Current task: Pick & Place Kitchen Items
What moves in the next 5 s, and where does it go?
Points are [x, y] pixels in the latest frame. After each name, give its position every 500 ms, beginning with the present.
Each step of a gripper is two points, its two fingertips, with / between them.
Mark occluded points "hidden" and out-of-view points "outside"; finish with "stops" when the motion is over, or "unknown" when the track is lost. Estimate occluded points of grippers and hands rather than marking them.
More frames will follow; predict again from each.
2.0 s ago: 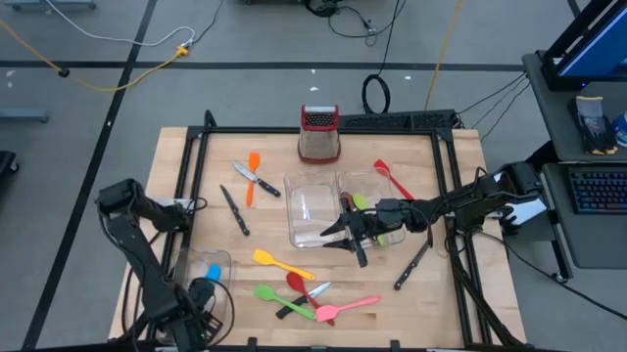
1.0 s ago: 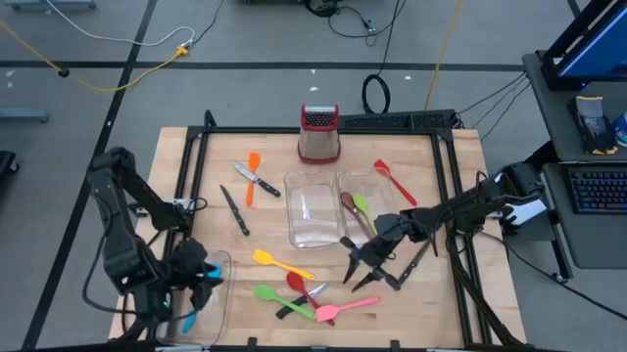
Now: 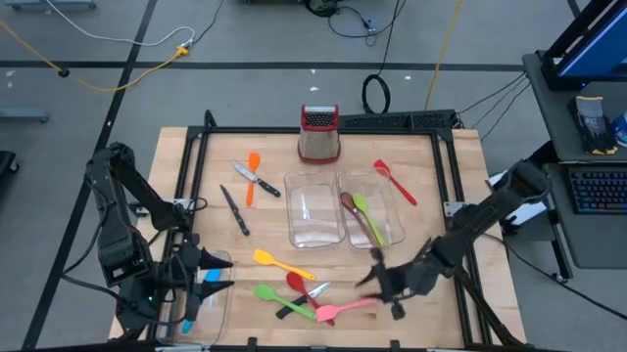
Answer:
red silicone spatula: [395, 182] [395, 182] [395, 182] [395, 182] [395, 182] [395, 182] [395, 182] [395, 182] [395, 182] [401, 180] [409, 177]
robot's right gripper: [358, 296]/[355, 286] [387, 195]/[392, 188] [400, 172]/[406, 168] [410, 180]/[417, 177] [414, 187]/[421, 184] [409, 191]/[419, 186] [408, 197]/[419, 194] [404, 194]/[415, 190] [404, 196]/[416, 193] [422, 201]/[427, 200] [428, 204]/[429, 204]

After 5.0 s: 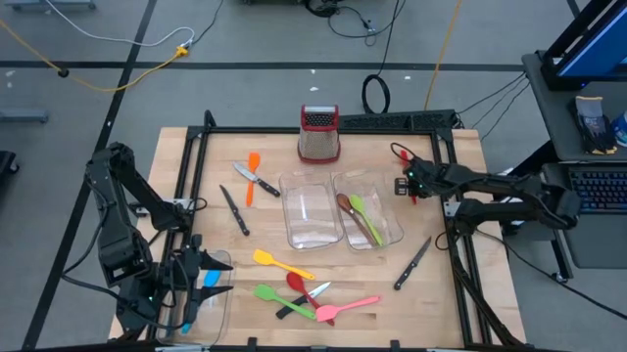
red silicone spatula: [409, 177] [411, 177] [413, 177] [415, 177] [417, 178] [417, 178] [417, 178] [416, 178] [416, 179] [414, 175] [409, 158]
robot's left gripper: [235, 270]/[234, 288] [235, 270]/[234, 288] [235, 270]/[234, 288] [235, 270]/[234, 288] [234, 269]/[234, 288] [235, 269]/[234, 287] [237, 266]/[236, 285] [237, 266]/[236, 285] [237, 266]/[236, 285] [237, 266]/[236, 285] [246, 251]/[248, 269]
robot's right gripper: [428, 204]/[429, 204] [429, 203]/[430, 203] [431, 203]/[431, 203] [430, 204]/[432, 204] [432, 206]/[434, 206] [431, 205]/[432, 205] [428, 203]/[430, 203] [421, 195]/[422, 195] [420, 194]/[421, 194] [420, 192]/[421, 192] [411, 174]/[411, 174]

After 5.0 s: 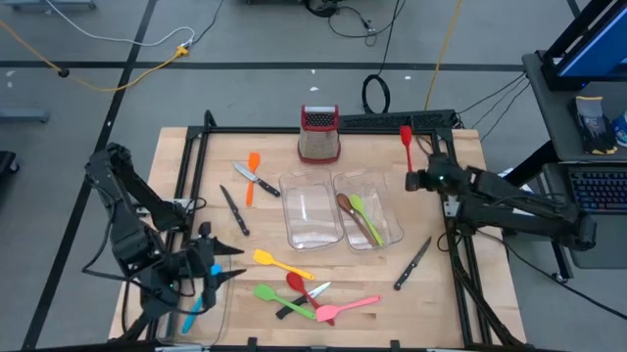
red silicone spatula: [409, 158] [381, 172] [356, 191] [350, 226] [347, 232] [347, 231] stops
robot's left gripper: [246, 251]/[248, 269] [260, 238]/[263, 255] [296, 251]/[295, 270] [323, 236]/[323, 254] [337, 216]/[337, 233] [347, 221]/[346, 238] [346, 228]/[344, 244] [346, 234]/[343, 251] [348, 234]/[344, 250] [347, 235]/[343, 252] [349, 228]/[346, 244]
robot's right gripper: [411, 174]/[411, 174] [387, 175]/[387, 175] [364, 212]/[364, 211] [357, 243]/[357, 242] [351, 248]/[351, 247] [351, 244]/[351, 243] stops

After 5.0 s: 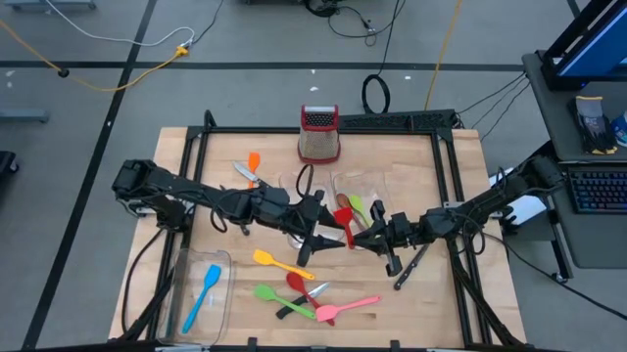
red silicone spatula: [346, 227] [346, 225] [346, 221] [329, 219] [295, 218] [255, 238] [223, 267] [192, 296] [197, 299] [203, 301] [207, 303]
robot's left gripper: [349, 228]/[346, 244] [356, 222]/[354, 237] [355, 229]/[354, 230] [346, 230]/[346, 231] [299, 230]/[299, 230] [246, 258]/[246, 258] [202, 279]/[203, 279] [192, 308]/[192, 308] [196, 310]/[196, 310] stops
robot's right gripper: [350, 241]/[350, 240] [350, 240]/[350, 239] [349, 237]/[349, 236] [349, 240]/[348, 233] [347, 238]/[347, 227] stops

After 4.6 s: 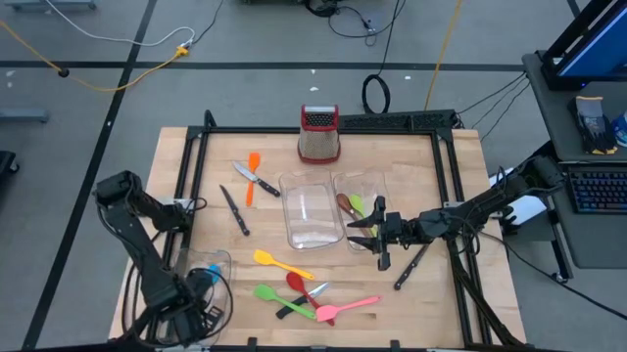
robot's left gripper: [191, 308]/[192, 308] [196, 306]/[197, 307] [195, 305]/[201, 309] [196, 303]/[205, 308] [213, 288]/[219, 293] [243, 263]/[244, 273] [260, 229]/[262, 240] [271, 231]/[271, 242] [263, 223]/[261, 233] stops
robot's right gripper: [347, 237]/[346, 226] [347, 237]/[346, 226] [347, 237]/[346, 226] [347, 238]/[346, 227] [348, 252]/[346, 241] [362, 282]/[356, 271] [352, 302]/[349, 290] [347, 309]/[344, 298] [349, 310]/[346, 297] [350, 321]/[344, 304] [346, 316]/[342, 300]

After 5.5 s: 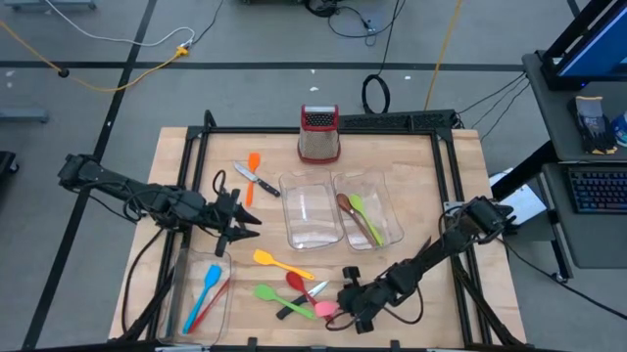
pink silicone spatula: [345, 304] [339, 291] [333, 277] [330, 265] [331, 257] [333, 260] [333, 262] [332, 265] [329, 266] [329, 267] [332, 271]
robot's left gripper: [263, 223]/[261, 234] [263, 223]/[261, 233] [264, 221]/[262, 231] [281, 223]/[275, 241] [296, 241]/[288, 259] [316, 257]/[308, 276] [319, 258]/[309, 278] [332, 258]/[323, 278] [330, 263]/[322, 280] [325, 271]/[323, 274] [323, 274]/[316, 283]
robot's right gripper: [342, 307]/[341, 301] [340, 305]/[340, 303] [326, 288]/[325, 286] [319, 276]/[318, 274] [317, 267]/[315, 265] [320, 268]/[318, 266] [322, 272]/[320, 271] [320, 276]/[318, 274] [316, 275]/[315, 273] [318, 280]/[317, 278] [320, 285]/[319, 283]

